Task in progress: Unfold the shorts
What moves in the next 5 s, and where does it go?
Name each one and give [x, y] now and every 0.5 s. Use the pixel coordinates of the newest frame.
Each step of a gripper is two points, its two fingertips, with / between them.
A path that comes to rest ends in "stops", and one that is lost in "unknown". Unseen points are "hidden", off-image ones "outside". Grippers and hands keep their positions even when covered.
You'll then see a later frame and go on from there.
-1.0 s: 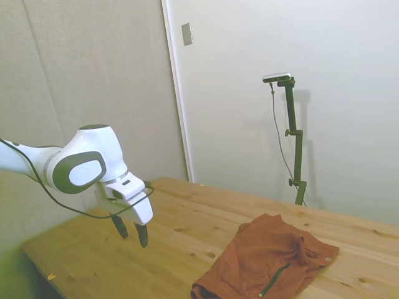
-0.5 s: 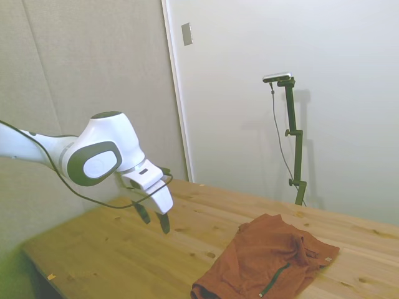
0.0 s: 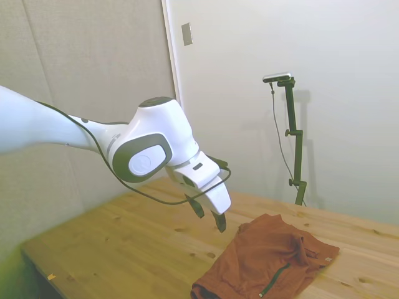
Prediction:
rust-brown shorts: [265, 261] [265, 261] [265, 261] [265, 261] [265, 261] [265, 261] [266, 260] [262, 254] [255, 249] stops
gripper: [224, 229]/[205, 215] [286, 224]/[264, 206] [320, 245]/[298, 223] [306, 253]/[286, 232] [302, 253]/[288, 237] [297, 249]/[291, 241] [295, 230]/[295, 230] [257, 201]/[257, 201] [206, 190]/[206, 190] [197, 203]/[197, 203] [205, 190]/[197, 189]

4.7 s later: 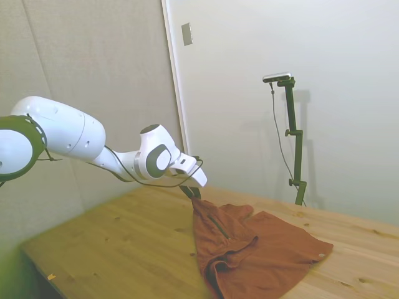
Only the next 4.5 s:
rust-brown shorts: [254, 250] [254, 250] [254, 250] [254, 250] [254, 250] [253, 251] [253, 251] [249, 250] [239, 249] [237, 250]
gripper: [199, 199]/[196, 198] [219, 188]/[207, 187] [253, 216]/[227, 213] [267, 233]/[241, 229] [262, 242]/[237, 237] [258, 242]/[240, 238] [252, 240]/[244, 238] [223, 217]/[223, 217] [157, 235]/[157, 235] [152, 241]/[152, 241]

